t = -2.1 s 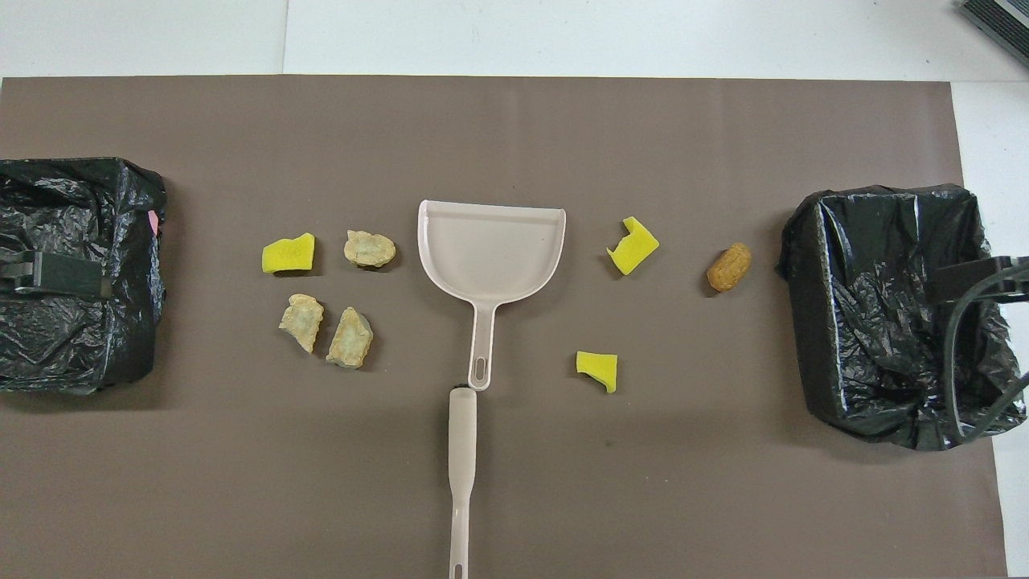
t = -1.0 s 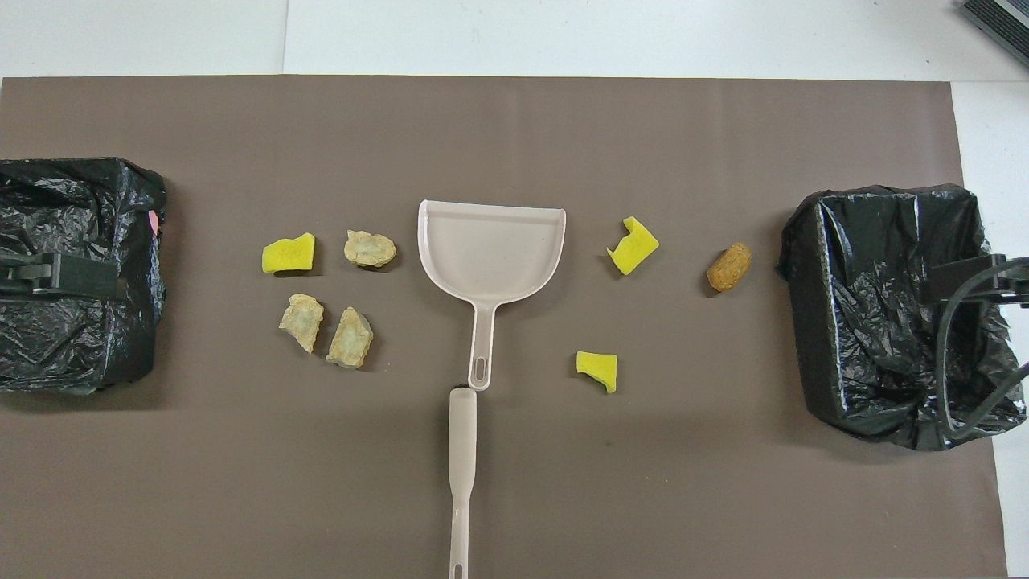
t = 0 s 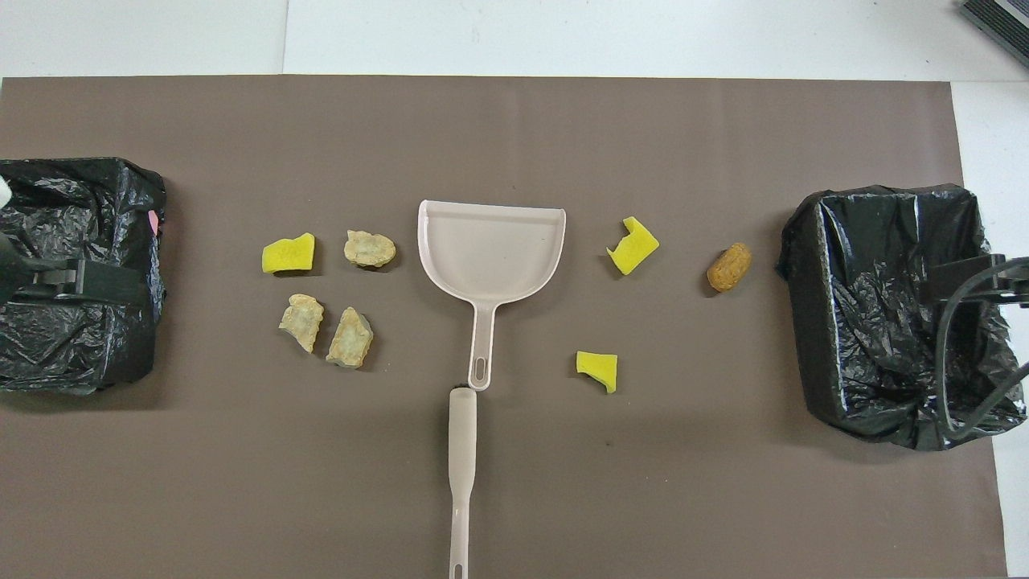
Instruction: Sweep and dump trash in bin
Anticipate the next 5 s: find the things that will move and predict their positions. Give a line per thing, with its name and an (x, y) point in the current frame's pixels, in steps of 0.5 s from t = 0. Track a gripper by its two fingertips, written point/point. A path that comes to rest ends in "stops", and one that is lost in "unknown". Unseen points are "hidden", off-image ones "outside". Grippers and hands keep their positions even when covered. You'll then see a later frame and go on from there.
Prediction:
beige hand brush: (461, 478) (461, 478) (461, 478) (461, 478) (461, 478) (462, 478) (473, 479) (473, 478) (395, 455) (297, 391) (207, 311)
robot's left gripper: (136, 295)/(39, 297) (198, 329)/(108, 325) (312, 385)/(233, 377) (433, 486)/(357, 477) (484, 535)/(418, 525) (494, 546)/(432, 536) (479, 542)/(446, 537) (468, 539)/(449, 537) (410, 524)/(390, 523) (257, 453)/(234, 450) (164, 350)/(142, 346)
robot's right gripper: (1014, 299)/(923, 296) (1013, 299)/(923, 296) (1013, 299)/(923, 296) (1013, 299)/(923, 296) (1013, 299)/(923, 296) (993, 302)/(903, 301) (892, 285)/(808, 287) (813, 271)/(733, 267) (706, 274)/(637, 263) (576, 310)/(513, 296) (521, 353)/(464, 343)

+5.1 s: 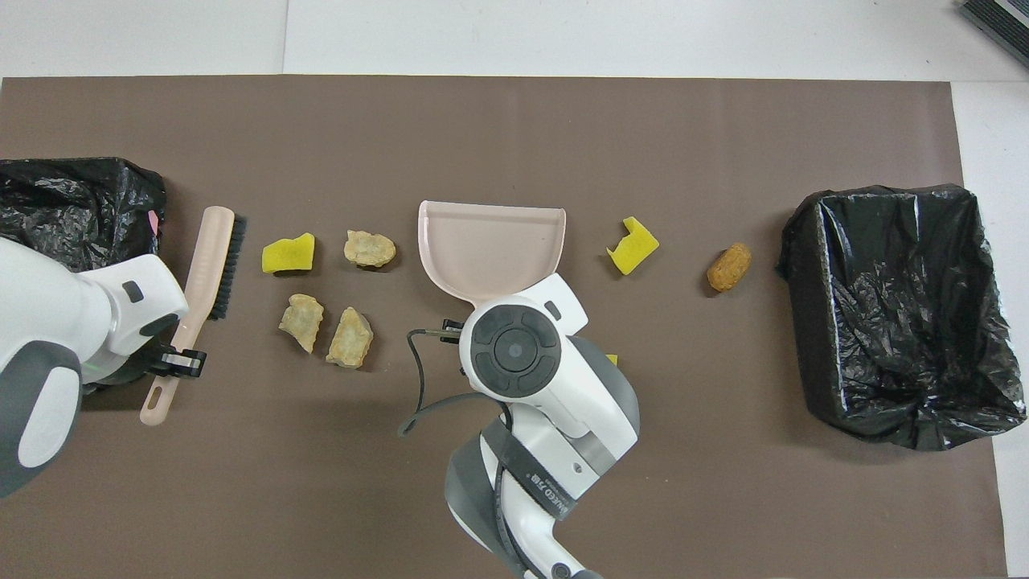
beige dustpan: (490, 262) (490, 262) (513, 253) (512, 247) (507, 276) (512, 298) (513, 299) (513, 304) (511, 313) (506, 320) (502, 321)
beige hand brush: (198, 302) (174, 276) (175, 268) (179, 259) (203, 275) (250, 298) (301, 304) (357, 316) (356, 338) (282, 355) (261, 367)
yellow sponge piece: (288, 254) (288, 254) (288, 254) (288, 254) (288, 254) (303, 252) (345, 247) (399, 243) (444, 251) (450, 265) (445, 266)
rounded bread piece: (370, 248) (370, 248) (370, 248) (370, 248) (370, 248) (375, 246) (392, 242) (433, 230) (460, 226) stops
narrow bread piece: (301, 322) (301, 322) (301, 322) (301, 322) (301, 322) (306, 324) (319, 329) hidden hidden (317, 336) (326, 337)
wide bread piece: (349, 338) (349, 338) (349, 338) (349, 338) (349, 338) (349, 338) (350, 338) hidden hidden (362, 352) (368, 353)
robot's left gripper: (159, 345)/(137, 341) (155, 338)/(134, 333) (156, 334)/(135, 329) (161, 316)/(140, 313) (197, 336)/(177, 335) (250, 350)/(231, 350) (326, 362)/(308, 360) (402, 384)/(385, 380) (354, 407)/(333, 403) (243, 406)/(222, 407) (283, 429)/(264, 433)
robot's right gripper: (522, 355)/(466, 346) (512, 353)/(479, 349) (522, 332)/(500, 332) (574, 314)/(554, 324) (594, 311)/(584, 330) (608, 306)/(603, 327) (608, 306)/(604, 327) (608, 309)/(605, 330) (609, 316)/(606, 337) (599, 321)/(596, 341) (597, 322)/(594, 342)

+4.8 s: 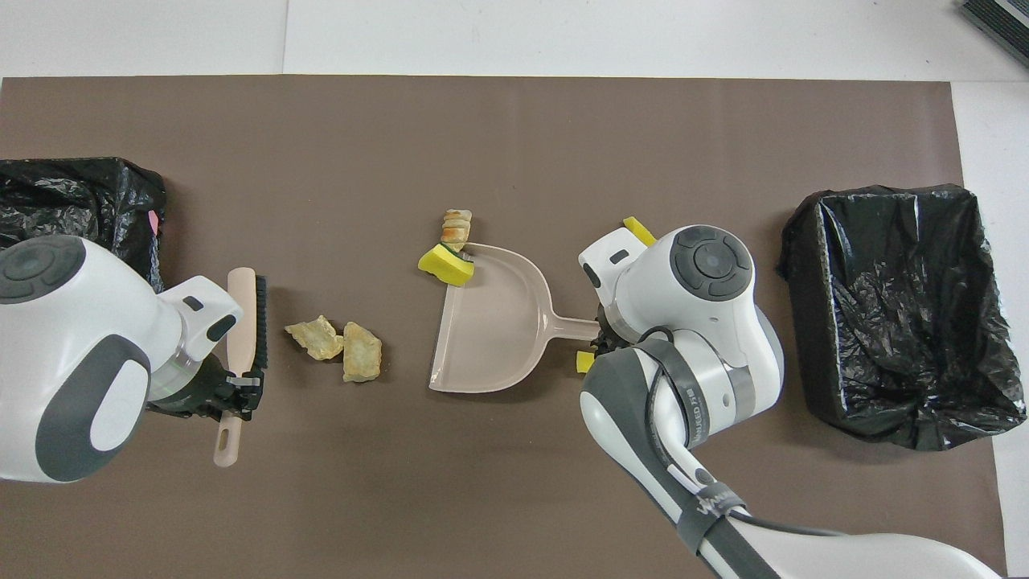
beige hand brush: (240, 357) (304, 387) (394, 378) (427, 341) (389, 281) (359, 235) (375, 232) (362, 218) (339, 199) (352, 221) (381, 305)
yellow sponge piece: (445, 265) (444, 267) (444, 267) (445, 267) (444, 267) (439, 267) (428, 265) (428, 265) (428, 265) (429, 267) (450, 292)
rounded bread piece: (455, 230) (453, 230) (452, 230) (452, 230) (451, 230) (443, 228) (420, 225) (426, 227) (426, 227) (428, 229) (451, 259)
narrow bread piece: (317, 336) (345, 338) (419, 330) (461, 331) (450, 333) (447, 331) (445, 331) (445, 331) (445, 331) (446, 331) (454, 331)
wide bread piece: (362, 352) (379, 355) (434, 364) (493, 355) (487, 356) (482, 357) (481, 357) (481, 357) (481, 357) (481, 357) (491, 356)
robot's left gripper: (252, 418)/(232, 421) (353, 433)/(335, 439) (432, 428)/(413, 433) (449, 397)/(430, 400) (361, 329)/(342, 323) (331, 285)/(316, 274) (341, 283)/(327, 272) (324, 253)/(309, 242) (311, 251)/(296, 241) (327, 309)/(313, 297) (365, 364)/(349, 355)

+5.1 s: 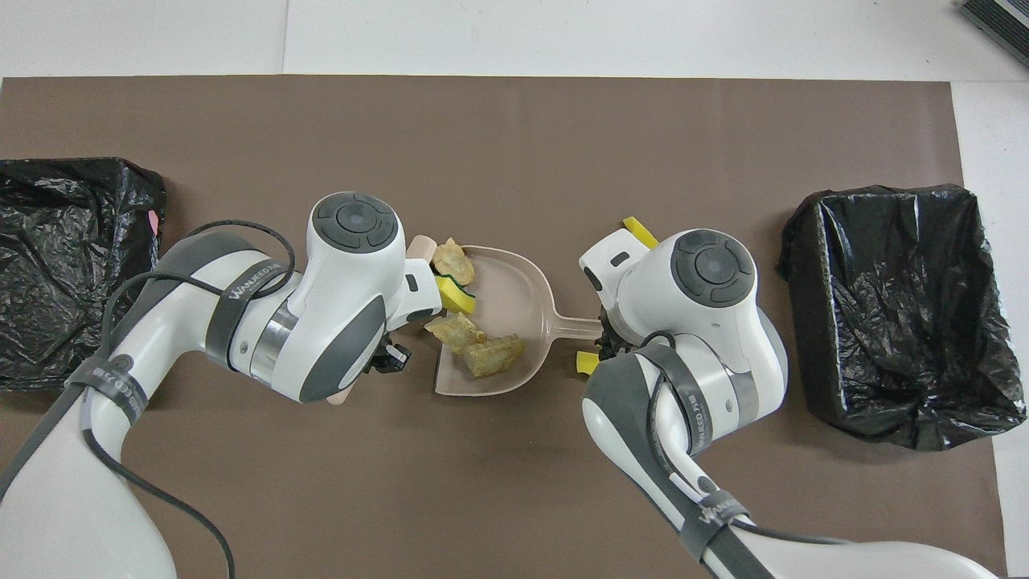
beige dustpan: (505, 322) (494, 319) (491, 314) (493, 312) (518, 301) (590, 281) (746, 275) (917, 281) (1010, 302) (1027, 311) hidden
beige hand brush: (384, 314) (420, 339) (405, 331) (358, 322) (300, 348) (333, 373) (418, 396) (487, 417) (492, 425) stops
yellow sponge piece: (452, 294) (477, 308) (470, 306) (468, 304) (490, 293) (563, 272) (709, 269) (844, 282) (886, 308) (893, 315) (892, 315)
rounded bread piece: (453, 262) (486, 284) (480, 281) (479, 278) (499, 265) (572, 244) (718, 237) (861, 245) (918, 270) (916, 279) (912, 280)
narrow bread piece: (455, 331) (464, 341) (457, 336) (454, 334) (476, 325) (547, 306) (693, 301) (823, 315) (854, 347) (860, 354) (860, 354)
wide bread piece: (492, 355) (500, 360) (496, 356) (496, 354) (522, 344) (595, 328) (743, 321) (886, 324) (939, 339) (918, 344) (908, 344)
robot's left gripper: (369, 369)/(353, 360) (406, 393)/(389, 385) (381, 381)/(362, 376) (316, 371)/(295, 368) (285, 415)/(263, 413) (344, 440)/(323, 439) (471, 464)/(452, 464) (508, 476)/(489, 477) (506, 480)/(488, 481) (522, 473)/(477, 477) (507, 429)/(445, 440)
robot's right gripper: (602, 320)/(599, 340) (591, 316)/(589, 336) (587, 313)/(585, 334) (583, 311)/(582, 331) (614, 290)/(613, 312) (724, 271)/(723, 294) (900, 256)/(900, 280) outside outside outside outside

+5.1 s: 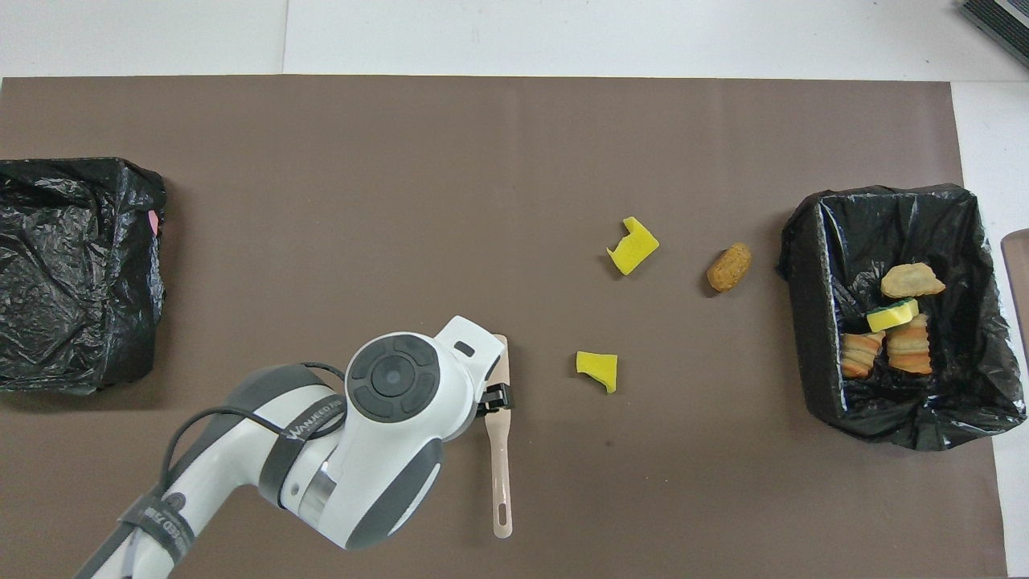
beige dustpan: hidden hidden (873, 302) (771, 257) (599, 208) (538, 215) (514, 199) stops
robot's left gripper: (488, 403)/(425, 416) (354, 331)/(287, 339) (218, 335)/(143, 333) (121, 361)/(26, 354) (120, 370)/(27, 361) (120, 370)/(26, 361) (121, 370)/(28, 361) (121, 370)/(28, 362) (122, 369)/(28, 361) (125, 335)/(32, 326) (158, 290)/(67, 284)
robot's right gripper: outside outside (961, 336)/(945, 359) (800, 313)/(774, 324) (638, 304)/(613, 307) (537, 301)/(515, 300) (518, 278)/(493, 276) (568, 258)/(503, 257) (686, 243)/(614, 253) (829, 231)/(753, 247) (956, 254)/(874, 264)

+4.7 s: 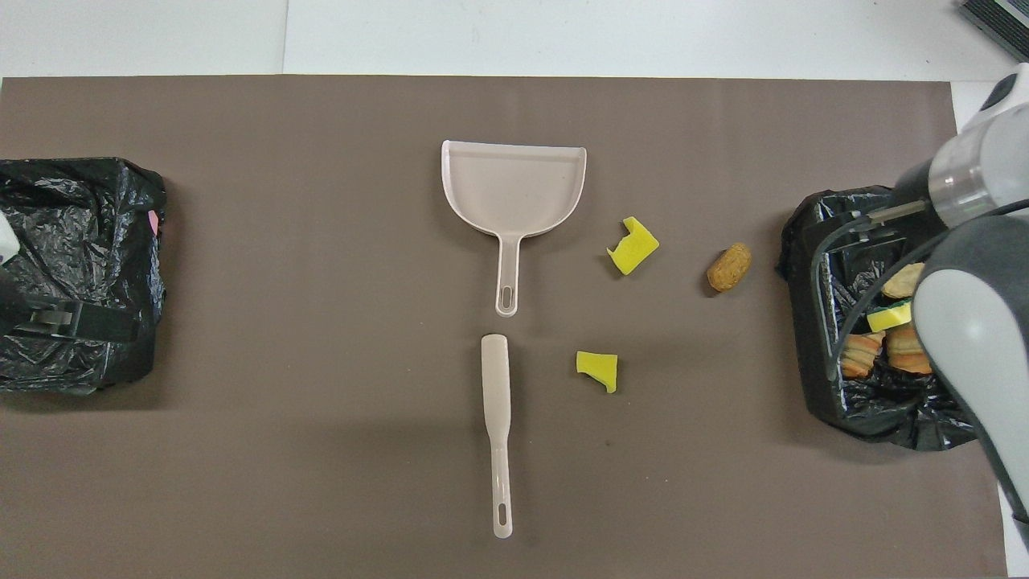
beige dustpan: (513, 195) (513, 195) (513, 195) (513, 195) (513, 195) (513, 195) (513, 195) (460, 176) (397, 154) (304, 188) (302, 249)
robot's left gripper: (126, 331)/(33, 322) (237, 264)/(151, 259) (390, 249)/(316, 244) (502, 255)/(438, 250) (542, 281)/(482, 275) (542, 284)/(483, 277) (517, 278)/(496, 275) (480, 263)/(460, 257) (366, 239)/(346, 226) (199, 247)/(186, 228) (174, 283)/(168, 260)
robot's right gripper: (887, 231)/(809, 247) (1003, 273)/(917, 278) (1019, 299)/(928, 302) (1011, 303)/(922, 306) (1010, 303)/(921, 307) (1008, 314)/(919, 317) (1000, 313)/(912, 319) stops

